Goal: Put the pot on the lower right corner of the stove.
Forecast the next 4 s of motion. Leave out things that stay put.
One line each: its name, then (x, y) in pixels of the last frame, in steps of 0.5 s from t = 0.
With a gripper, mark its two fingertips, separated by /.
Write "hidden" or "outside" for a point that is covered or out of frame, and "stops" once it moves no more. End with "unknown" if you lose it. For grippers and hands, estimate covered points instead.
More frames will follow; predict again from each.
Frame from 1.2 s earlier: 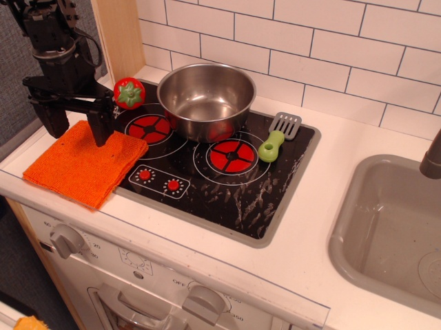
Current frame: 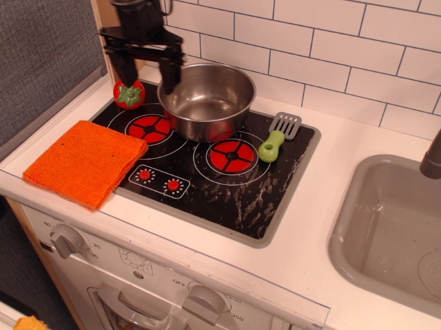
steel pot: (207, 102) (208, 103) (208, 102) (215, 120) (229, 151) (243, 181) (248, 193) stops
black robot gripper: (129, 86)/(170, 93) (154, 103)/(178, 108) (162, 105)/(171, 107) (167, 118)/(175, 120) (178, 145)/(186, 147) (189, 173)/(198, 175) (191, 176)/(207, 182) (178, 157)/(214, 172) (162, 143)/(212, 162)

